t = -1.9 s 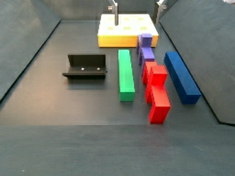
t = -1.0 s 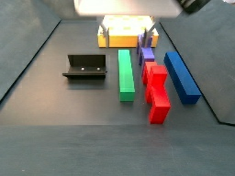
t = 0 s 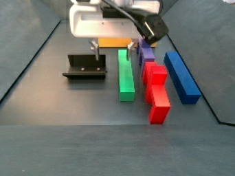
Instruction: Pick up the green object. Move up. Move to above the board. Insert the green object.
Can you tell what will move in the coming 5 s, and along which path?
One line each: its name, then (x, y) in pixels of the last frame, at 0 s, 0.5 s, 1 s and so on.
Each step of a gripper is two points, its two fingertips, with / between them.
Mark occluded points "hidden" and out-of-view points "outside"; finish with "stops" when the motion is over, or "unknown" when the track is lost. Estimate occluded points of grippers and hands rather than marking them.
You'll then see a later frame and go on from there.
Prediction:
green rectangular bar: (126, 75) (126, 75) (126, 75) (126, 75) (126, 75) (126, 75) (126, 75) (125, 73) (124, 70) (123, 68) hidden
gripper: (98, 58)/(126, 58) (105, 64)/(132, 65) (111, 64)/(137, 65) (111, 70)/(137, 70) (110, 71)/(136, 72) (110, 70)/(136, 71) (118, 70)/(130, 70) (118, 68)/(129, 68) (117, 65)/(129, 66) (118, 53)/(130, 54) (118, 12)/(134, 13)

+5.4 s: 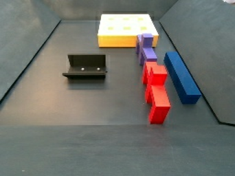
green rectangular bar: hidden hidden hidden hidden hidden hidden (134, 7) (130, 12) (126, 14) (130, 16) (133, 18)
gripper: outside outside outside outside outside outside (127, 3)/(137, 3) (124, 10)/(133, 10) (120, 11)/(129, 10) (123, 13)/(132, 12) (128, 16)/(136, 15)

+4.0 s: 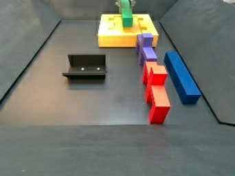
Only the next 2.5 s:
green rectangular bar: (126, 14) (130, 16) (133, 18) (136, 20) stops
gripper: (120, 11)/(129, 10) (123, 13)/(132, 12) (128, 16)/(136, 15) (130, 17)/(139, 17) (131, 18)/(139, 18) (130, 20)/(138, 19)

